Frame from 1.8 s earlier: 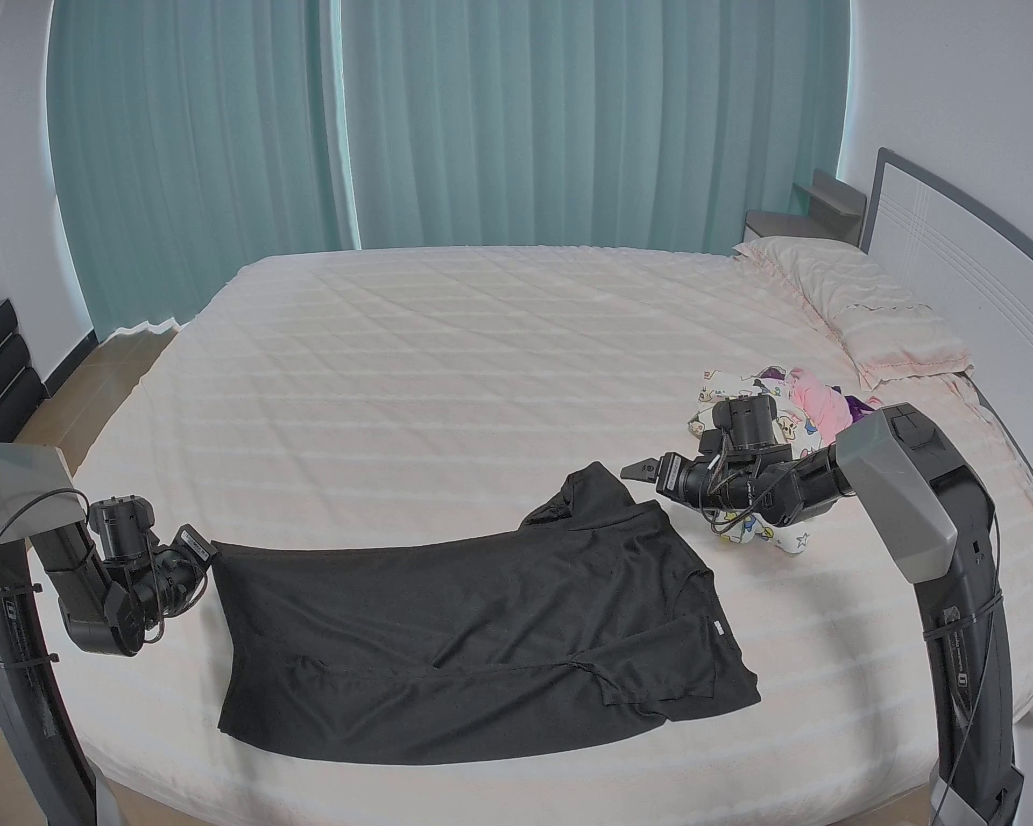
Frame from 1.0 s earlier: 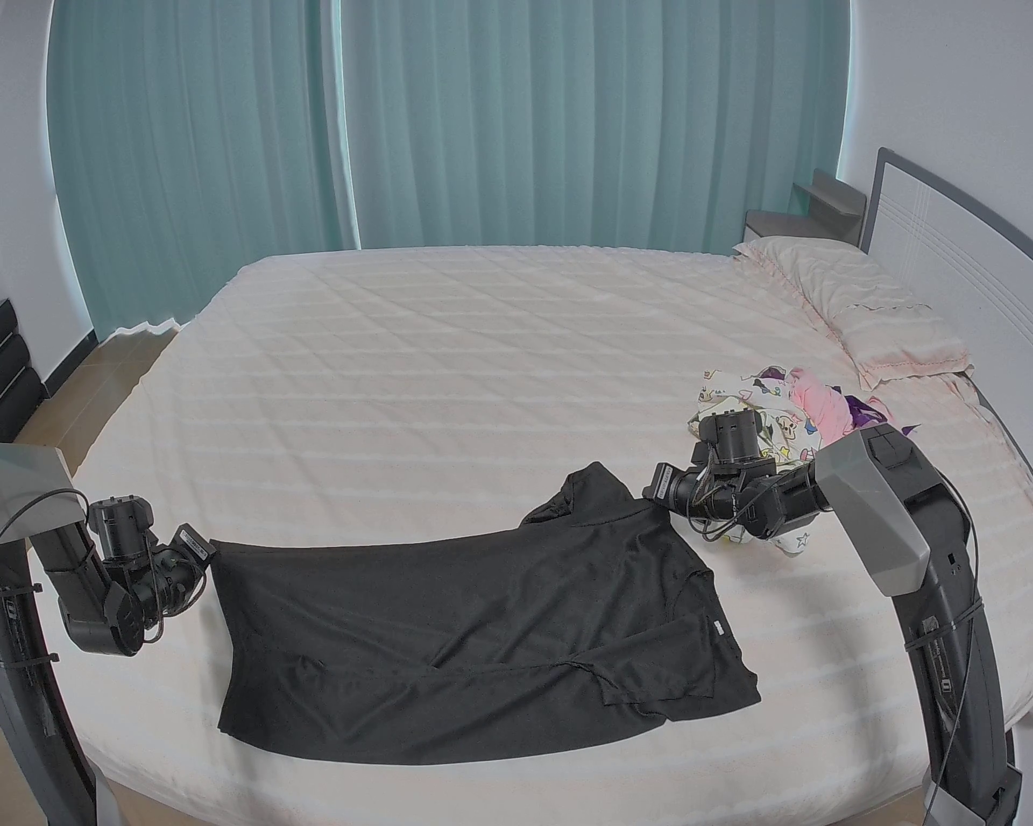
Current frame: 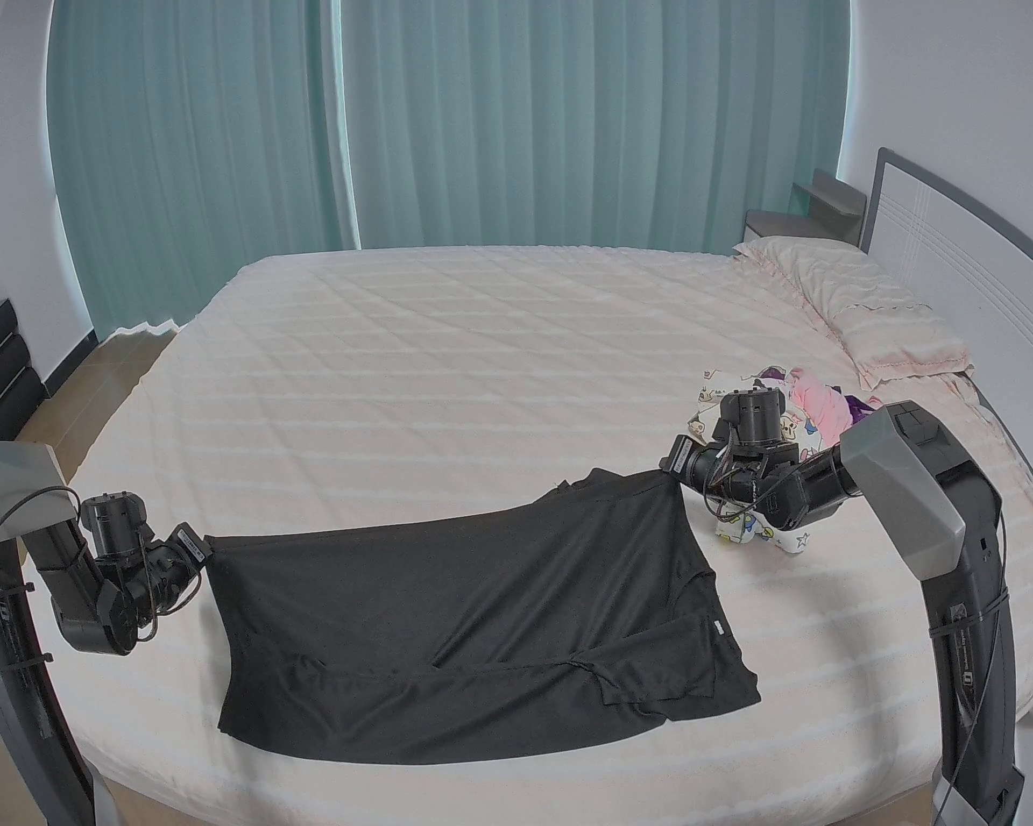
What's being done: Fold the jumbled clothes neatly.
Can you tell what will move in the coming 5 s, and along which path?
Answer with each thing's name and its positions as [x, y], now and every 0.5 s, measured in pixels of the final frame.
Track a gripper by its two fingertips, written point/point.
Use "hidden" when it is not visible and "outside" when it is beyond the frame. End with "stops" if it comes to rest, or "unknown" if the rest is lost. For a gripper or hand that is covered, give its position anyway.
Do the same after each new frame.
black T-shirt: [487, 621] [487, 628] [489, 642] [492, 658] [496, 661] [496, 661] [496, 655] [496, 635] [502, 626] [529, 629] [544, 636]
robot's left gripper: [204, 549]/[206, 547] [202, 560]/[204, 558] [198, 587]/[201, 585] [208, 630]/[211, 628] [220, 663]/[226, 661] [191, 672]/[241, 650] [184, 673]/[214, 631] [197, 681]/[222, 633] [200, 686]/[227, 637] [216, 685]/[250, 642] [272, 677]/[325, 653]
robot's right gripper: [666, 461]/[668, 463] [677, 476]/[679, 478] [687, 513]/[690, 514] [694, 559]/[697, 560] [696, 592]/[702, 594] [674, 570]/[730, 588] [671, 564]/[721, 608] [668, 577]/[712, 625] [667, 588]/[712, 634] [681, 561]/[722, 610] [684, 562]/[724, 611]

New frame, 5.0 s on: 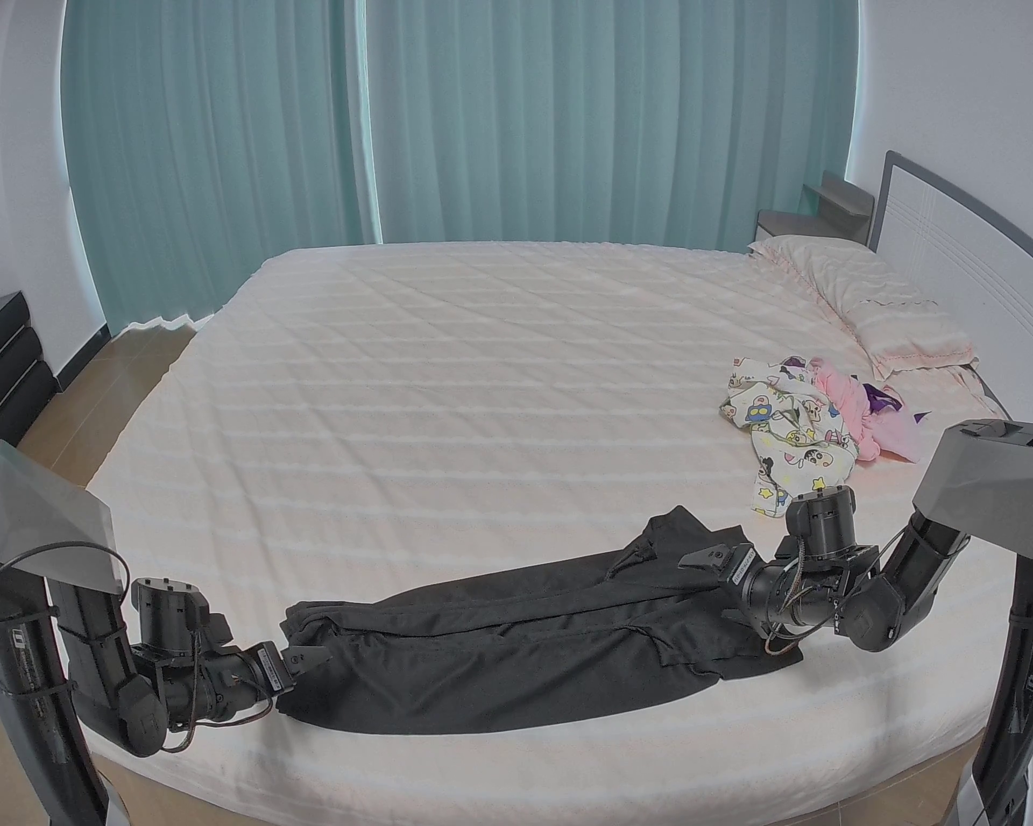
robot's left gripper: [272, 677]/[325, 653] [279, 694]/[335, 678] [286, 696]/[289, 695] [282, 730]/[286, 730] [272, 739]/[292, 738] [242, 702]/[293, 678] [266, 650]/[310, 608] [291, 652]/[295, 648] [286, 642]/[288, 640] [281, 626]/[284, 624] [280, 626]/[283, 623]
robot's right gripper: [684, 562]/[724, 611] [681, 566]/[722, 615] [681, 567]/[722, 615] [681, 567]/[722, 615] [682, 570]/[723, 618] [682, 570]/[723, 617] [682, 570]/[723, 618] [688, 562]/[728, 611] [718, 533]/[754, 584] [718, 533]/[755, 582] [737, 562]/[739, 564]

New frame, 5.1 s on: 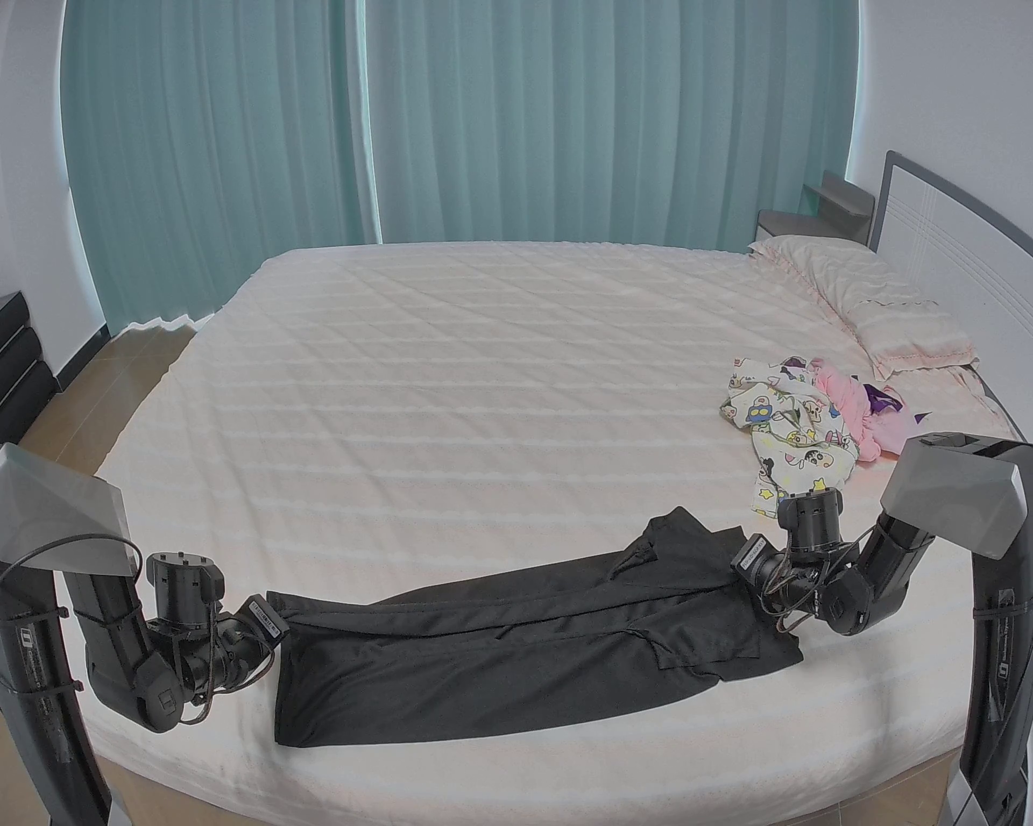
robot's left gripper: [280, 626]/[283, 624] [279, 641]/[281, 638] [258, 669]/[301, 631] [249, 664]/[285, 617] [246, 651]/[278, 601] [244, 648]/[275, 598] [245, 649]/[276, 599] stops
robot's right gripper: [739, 566]/[742, 568] [747, 581]/[749, 583] [729, 572]/[769, 600] [705, 514]/[746, 562] [630, 519]/[683, 561] [609, 516]/[662, 554] [581, 480]/[629, 523] [610, 488]/[661, 523] [683, 519]/[730, 544] [690, 520]/[736, 544] [718, 550]/[720, 551]

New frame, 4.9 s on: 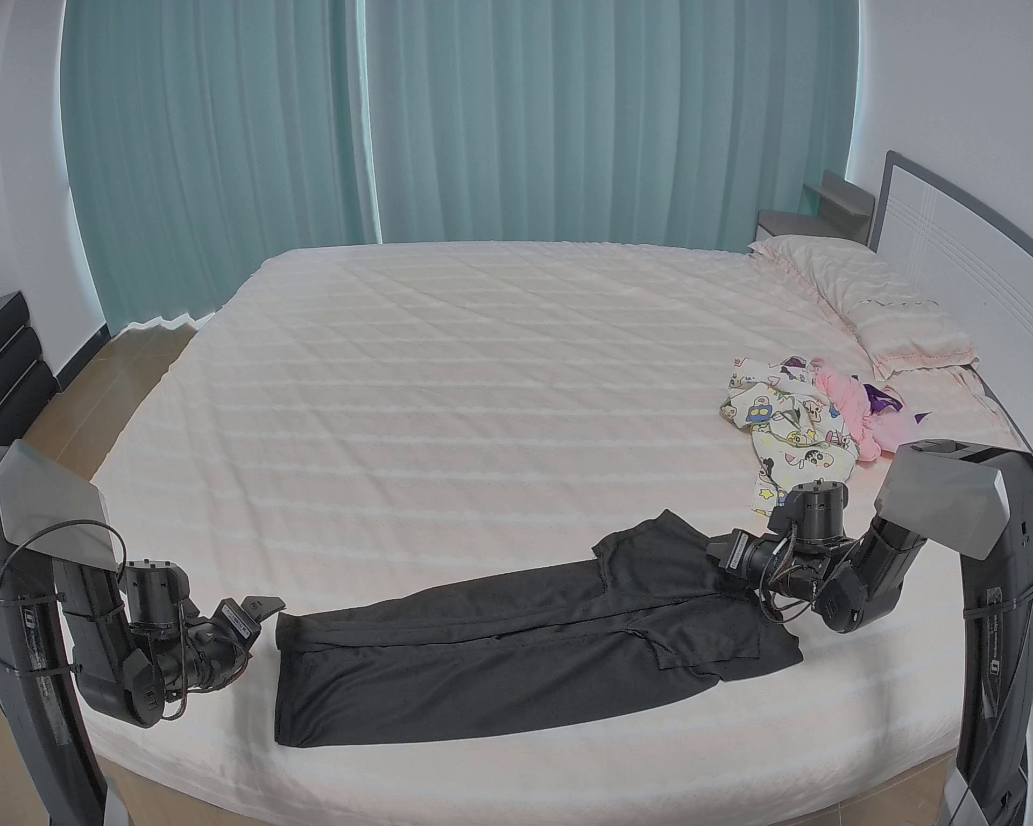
black T-shirt: [539, 640] [539, 642] [539, 644] [539, 645] [539, 645] [539, 645] [539, 640] [537, 619] stops
robot's left gripper: [248, 653]/[281, 604] [248, 652]/[281, 604] [248, 652]/[280, 604] [248, 652]/[281, 604] [248, 652]/[281, 604] [250, 653]/[281, 605] [260, 680]/[293, 630] [274, 711]/[323, 669] [282, 724]/[335, 687] [292, 705]/[295, 703] [286, 703]/[289, 701]
robot's right gripper: [712, 547]/[720, 551] [727, 558]/[729, 559] [741, 576]/[743, 577] [746, 595]/[748, 596] [737, 590]/[773, 604] [746, 567]/[787, 589] [769, 589]/[798, 637] [768, 595]/[793, 647] [770, 595]/[795, 647] [762, 612]/[793, 659] [756, 593]/[784, 636]

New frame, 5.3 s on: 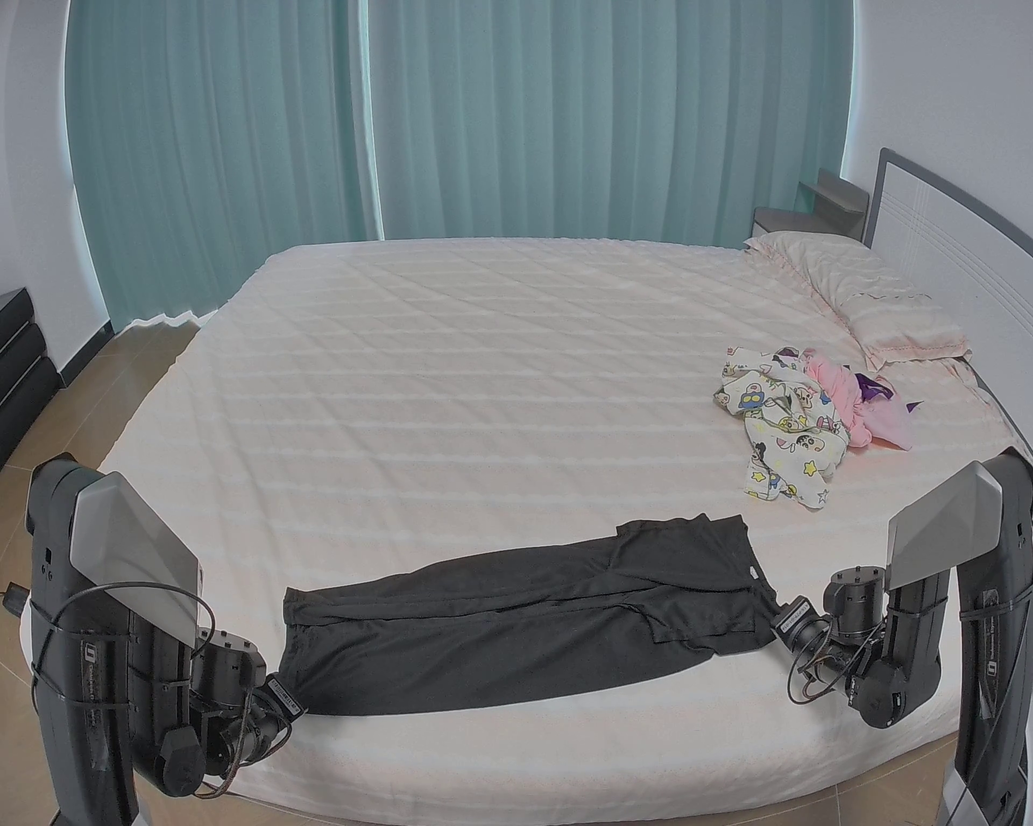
robot's left gripper: [283, 702]/[286, 700] [274, 710]/[277, 708] [267, 722]/[270, 720] [238, 734]/[292, 702] [218, 695]/[262, 653] [253, 640]/[290, 587] [283, 629]/[299, 611] [287, 632]/[289, 629] [284, 629]/[286, 626] [282, 631]/[284, 628] [272, 635]/[275, 632]
robot's right gripper: [776, 619]/[778, 622] [795, 627]/[797, 630] [797, 639]/[799, 641] [783, 613]/[818, 656] [811, 575]/[839, 623] [787, 568]/[811, 620] [773, 570]/[799, 622] [725, 572]/[760, 622] [703, 555]/[740, 603] [729, 577]/[731, 580] [749, 584]/[752, 587]

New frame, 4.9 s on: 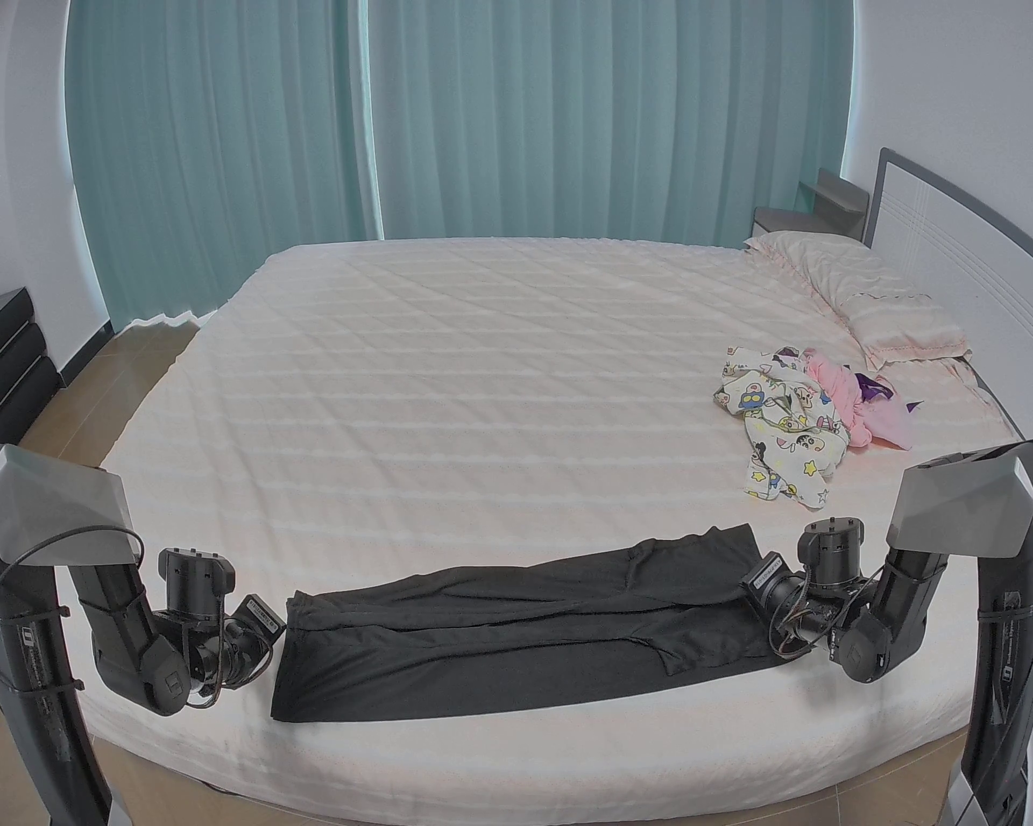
robot's left gripper: [273, 633]/[275, 630] [268, 640]/[279, 626] [264, 616]/[304, 570] [292, 603]/[341, 576] [310, 601]/[330, 591] [306, 614]/[310, 613] [292, 598]/[324, 586] [304, 586]/[353, 565] [303, 601]/[349, 581] [305, 588]/[308, 587] [289, 605]/[292, 604]
robot's right gripper: [747, 579]/[749, 582] [743, 580]/[759, 601] [742, 555]/[775, 604] [740, 558]/[774, 607] [738, 559]/[772, 608] stops

